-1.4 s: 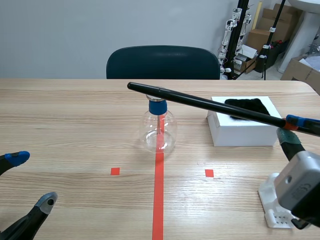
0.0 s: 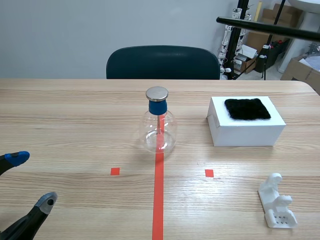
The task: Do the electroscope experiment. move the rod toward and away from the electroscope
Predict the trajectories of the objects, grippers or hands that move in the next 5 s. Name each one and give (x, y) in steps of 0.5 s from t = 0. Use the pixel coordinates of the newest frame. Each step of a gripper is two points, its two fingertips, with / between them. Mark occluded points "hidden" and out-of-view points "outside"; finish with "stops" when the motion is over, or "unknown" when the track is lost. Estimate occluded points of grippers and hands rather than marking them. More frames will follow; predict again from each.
black rod: (300, 34) (272, 49) (244, 64) (232, 70) (241, 63) (270, 43) (257, 77) (245, 96) (237, 107) (239, 107) (240, 107)
robot's right gripper: outside (310, 32)/(314, 24) (276, 60)/(278, 54) (274, 63)/(275, 58) (285, 57)/(287, 51) outside outside (317, 122)/outside (314, 124)/outside (316, 124)/outside (316, 124)/outside

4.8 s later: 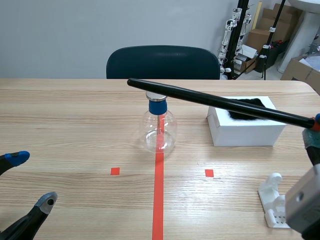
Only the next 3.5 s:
black rod: (240, 107) (240, 107) (240, 107) (241, 107) (244, 106) stops

